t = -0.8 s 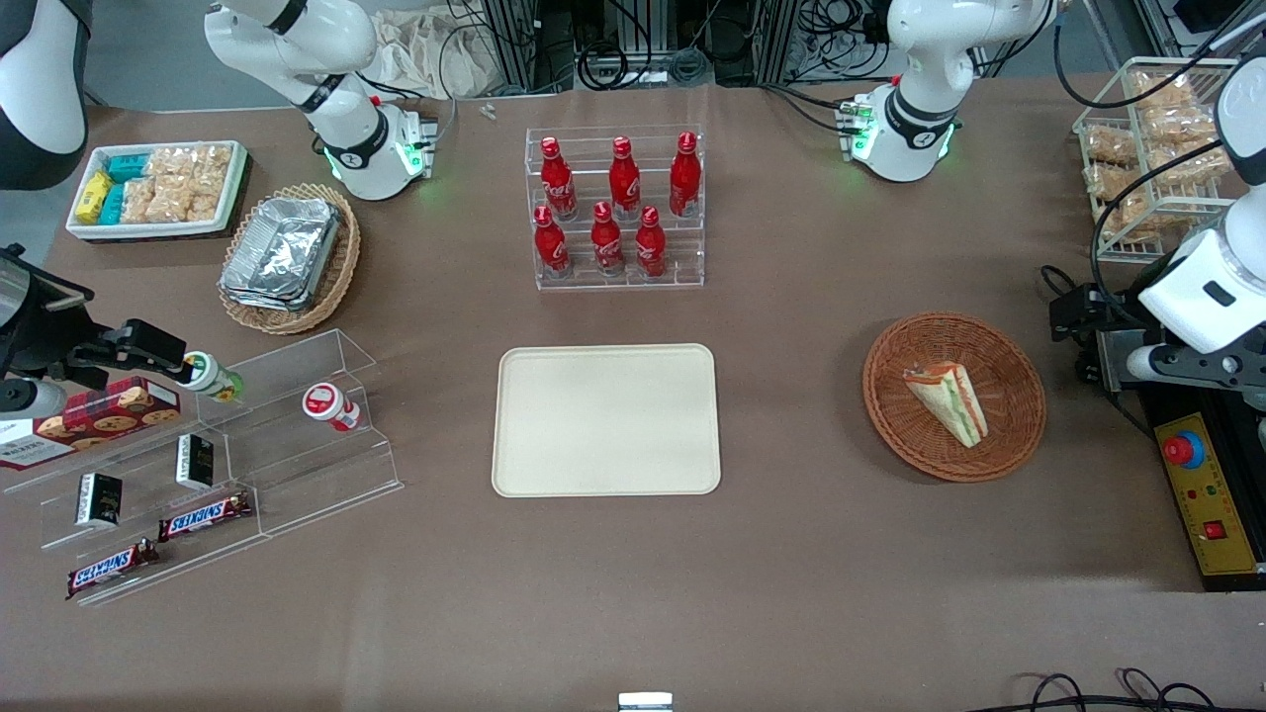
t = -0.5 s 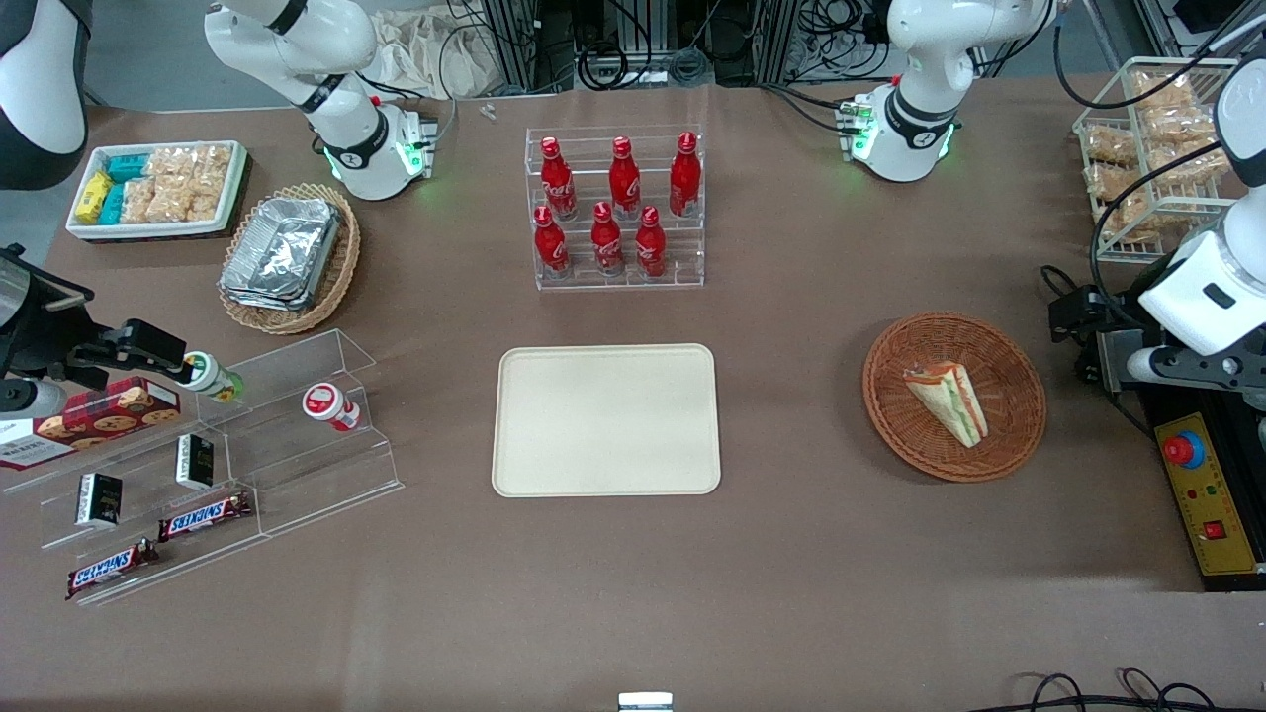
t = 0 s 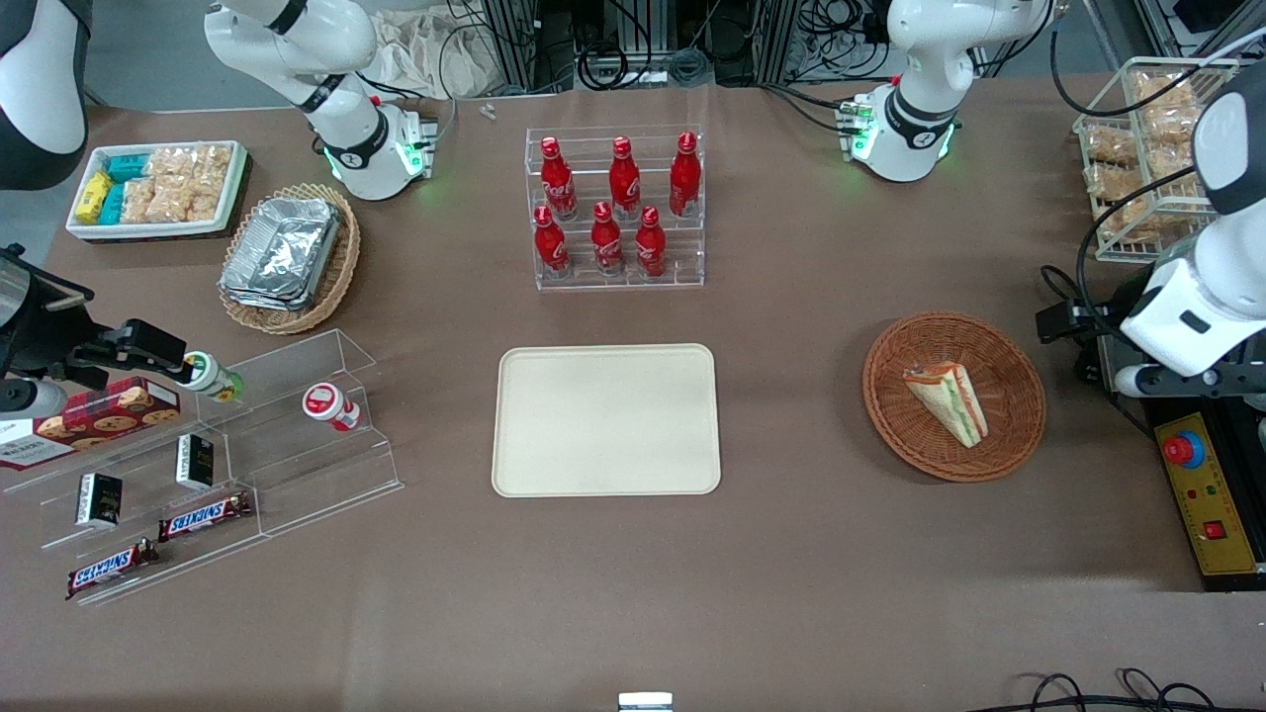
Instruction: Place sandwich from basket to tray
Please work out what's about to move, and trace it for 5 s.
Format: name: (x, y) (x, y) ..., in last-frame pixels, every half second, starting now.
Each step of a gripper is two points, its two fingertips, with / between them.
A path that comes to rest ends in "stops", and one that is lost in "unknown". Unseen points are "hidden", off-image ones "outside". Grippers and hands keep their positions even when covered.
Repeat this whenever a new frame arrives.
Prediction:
wrapped triangular sandwich: (949, 401) (949, 401) (949, 401) (949, 401) (949, 401) (949, 401) (952, 399) (973, 384) hidden hidden hidden
gripper: (1042, 339)/(1119, 335) (1001, 377)/(1061, 355) (971, 384)/(1014, 352) (962, 394)/(999, 358) (951, 401)/(986, 366) (946, 404)/(979, 368) (936, 397)/(962, 370) (958, 382)/(974, 369) (968, 342)/(982, 333) (757, 328)/(772, 325) (688, 375)/(701, 374)

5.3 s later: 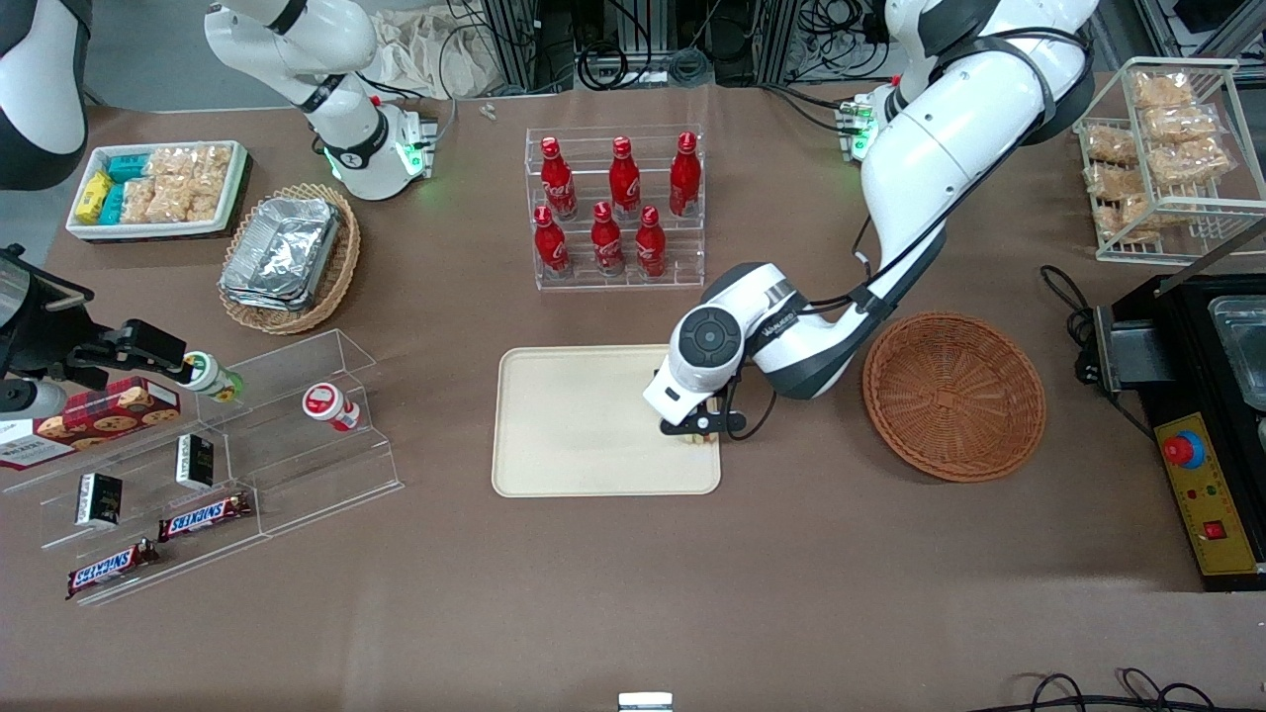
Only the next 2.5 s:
gripper: (687, 386)/(700, 385) (685, 399)/(695, 398) (669, 407)/(709, 402) (703, 417)/(760, 400) (858, 367)/(930, 358) (1064, 318)/(1144, 328)

